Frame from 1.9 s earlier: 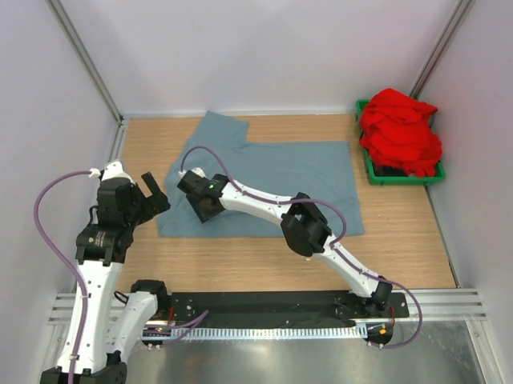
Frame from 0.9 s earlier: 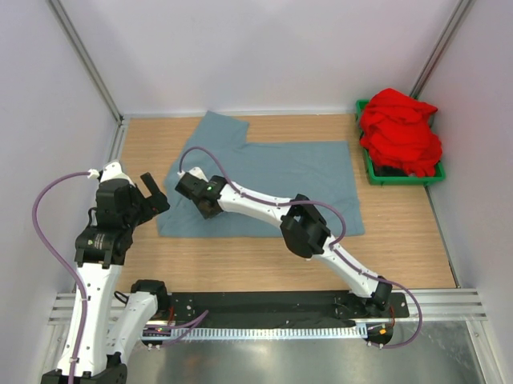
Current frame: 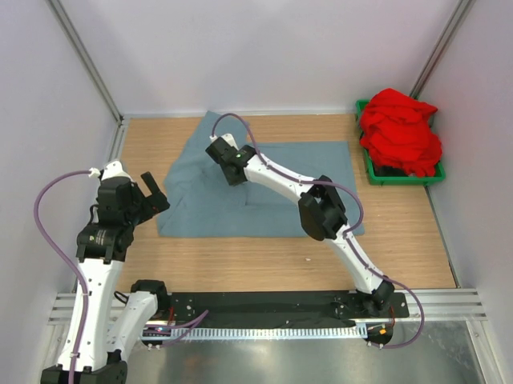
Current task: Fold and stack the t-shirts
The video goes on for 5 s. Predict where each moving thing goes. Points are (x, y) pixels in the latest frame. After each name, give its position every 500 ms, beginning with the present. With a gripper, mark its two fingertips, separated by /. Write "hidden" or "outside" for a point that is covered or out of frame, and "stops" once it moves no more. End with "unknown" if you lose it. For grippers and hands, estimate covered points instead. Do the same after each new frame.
grey-blue t-shirt: (260, 183) (260, 183) (260, 183) (260, 184) (258, 189) (257, 201) stops
robot's left gripper: (135, 210)/(164, 196) (135, 211)/(163, 196) (170, 216)/(193, 201) (182, 224)/(203, 209) (185, 235)/(206, 219) (177, 240)/(200, 223) (180, 123)/(202, 111) (191, 130)/(209, 120) (199, 130)/(211, 124) (211, 131)/(211, 131) (205, 133)/(205, 133)
robot's right gripper: (238, 181)/(241, 179) (242, 178)/(264, 170) (291, 190)/(318, 191) (304, 226)/(330, 229) (305, 229)/(330, 235) (309, 240)/(336, 248) (278, 204)/(302, 208) (276, 227)/(295, 225) stops

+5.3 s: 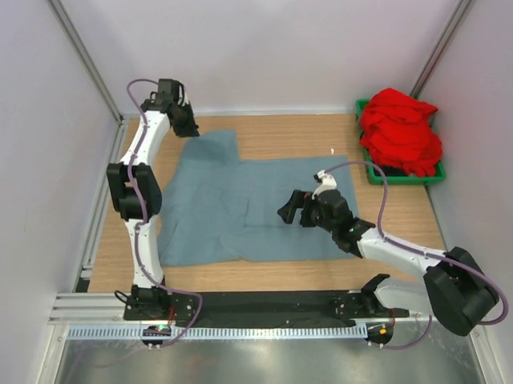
grey-blue t-shirt: (257, 204) (260, 212) (263, 215) (263, 215) (263, 216) (263, 217) (263, 219) (261, 225) stops
robot's left gripper: (199, 136)/(199, 136) (197, 187)/(197, 187) (199, 194)/(200, 194) (200, 194)/(200, 194) (200, 194)/(200, 194) (197, 192)/(198, 192) (185, 188)/(185, 188) (175, 196)/(176, 196) (174, 209)/(174, 209) (156, 214)/(179, 209) (165, 213)/(178, 207)
robot's right gripper: (279, 210)/(301, 211) (315, 131)/(340, 141) (322, 152)/(345, 158) (333, 155)/(353, 161) (341, 158)/(342, 158) (343, 159)/(343, 159) (351, 168)/(352, 168) (356, 190)/(357, 190) (358, 200)/(358, 201) (353, 204)/(378, 215) (318, 194)/(342, 201)

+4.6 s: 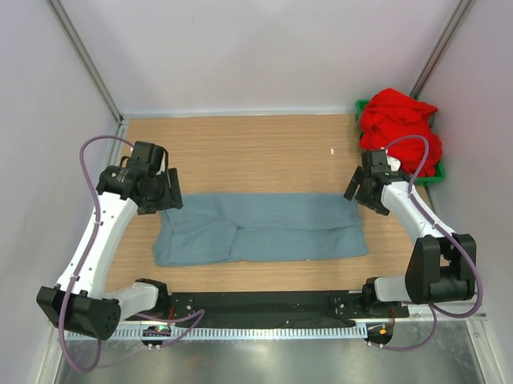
robot's left gripper: (157, 211)/(179, 206) (164, 210)/(174, 205) (166, 213)/(175, 208) (166, 216)/(171, 213) (166, 211)/(171, 207) (167, 209)/(172, 205) (166, 210)/(172, 206) (169, 210)/(170, 209) (168, 204)/(168, 204) (162, 200)/(166, 196) (174, 210)/(185, 203)
robot's right gripper: (352, 200)/(376, 211) (308, 198)/(332, 203) (305, 199)/(329, 204) (307, 204)/(331, 209) (308, 206)/(332, 210) (308, 207)/(333, 212) (308, 207)/(333, 212) (308, 207)/(333, 212) (308, 207)/(333, 212) (309, 208)/(333, 212) (304, 202)/(329, 205)

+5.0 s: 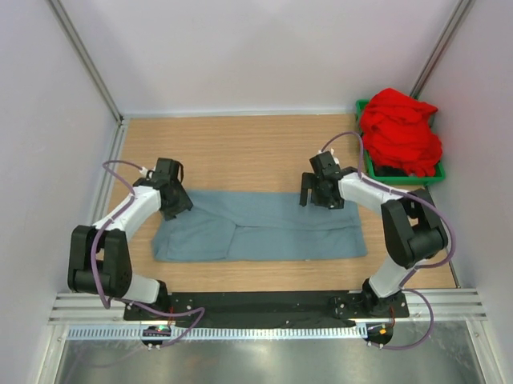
grey-blue t-shirt: (259, 226) (257, 219) (241, 216) (230, 214) (228, 214) (228, 214) (233, 208) (238, 202) (244, 195) stops
robot's left gripper: (176, 216)/(188, 209) (186, 221)/(197, 214) (209, 154)/(217, 148) (220, 122)/(243, 111) (174, 198)/(201, 191) (169, 214)/(197, 209) (170, 214)/(198, 209) (169, 213)/(196, 207) (182, 226)/(210, 220) (187, 266)/(210, 256) (192, 269)/(210, 258)
robot's right gripper: (304, 204)/(328, 207) (302, 211)/(326, 215) (252, 247)/(274, 249) (230, 235)/(257, 232) (256, 152)/(279, 156) (249, 144)/(264, 149) (258, 146)/(258, 146) (269, 124)/(282, 133) (287, 169)/(307, 178) (279, 252)/(296, 256) (270, 264)/(280, 266)

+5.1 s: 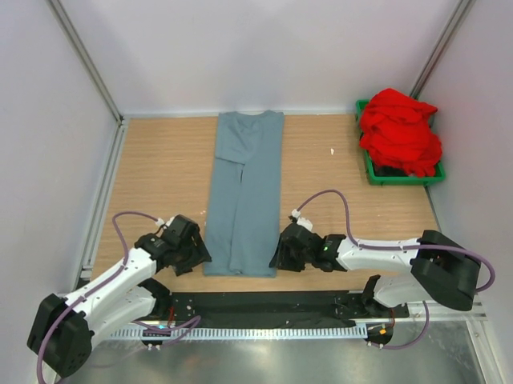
grey-blue t-shirt: (244, 194) (245, 195) (249, 196) (252, 190) (250, 174) (252, 170) stops
robot's left gripper: (193, 269)/(210, 259) (204, 269)/(212, 265) (220, 275)/(220, 275) (224, 254)/(225, 254) (217, 209)/(218, 209) (220, 180)/(220, 180) (217, 175)/(218, 175) (201, 157)/(224, 148) (190, 190)/(215, 179) (205, 223)/(228, 212) (220, 216)/(222, 215)
robot's right gripper: (270, 265)/(278, 266) (274, 267)/(276, 268) (287, 265)/(288, 265) (292, 257)/(292, 257) (291, 201)/(291, 201) (288, 176)/(288, 176) (282, 164)/(282, 164) (279, 153)/(295, 157) (284, 184)/(303, 192) (279, 203)/(289, 208) (283, 208)/(286, 209)

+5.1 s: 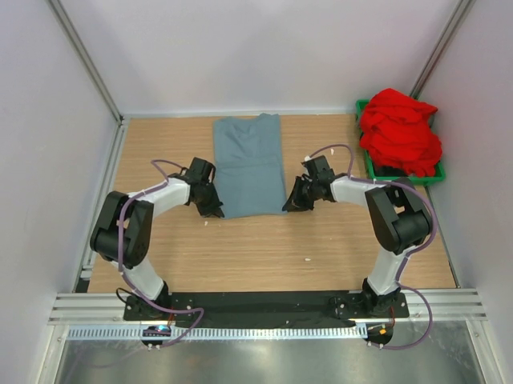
grey-blue t-shirt: (250, 166) (258, 179) (261, 188) (263, 191) (265, 191) (265, 185) (265, 185) (265, 185) (265, 185) (265, 183) (252, 172)
robot's left gripper: (222, 216)/(223, 215) (230, 227)/(230, 227) (221, 242)/(221, 242) (224, 200)/(224, 199) (228, 181)/(229, 181) (210, 162)/(229, 150) (214, 161)/(231, 152) (235, 165)/(245, 162) (241, 168)/(245, 166) (241, 153)/(241, 153) (229, 149)/(230, 149)
robot's right gripper: (284, 210)/(285, 210) (292, 224)/(292, 224) (299, 240)/(300, 240) (302, 206)/(303, 206) (305, 186)/(305, 186) (290, 129)/(309, 137) (299, 159)/(319, 167) (303, 192)/(322, 200) (309, 200)/(328, 207) (311, 204)/(330, 210) (312, 207)/(331, 213)

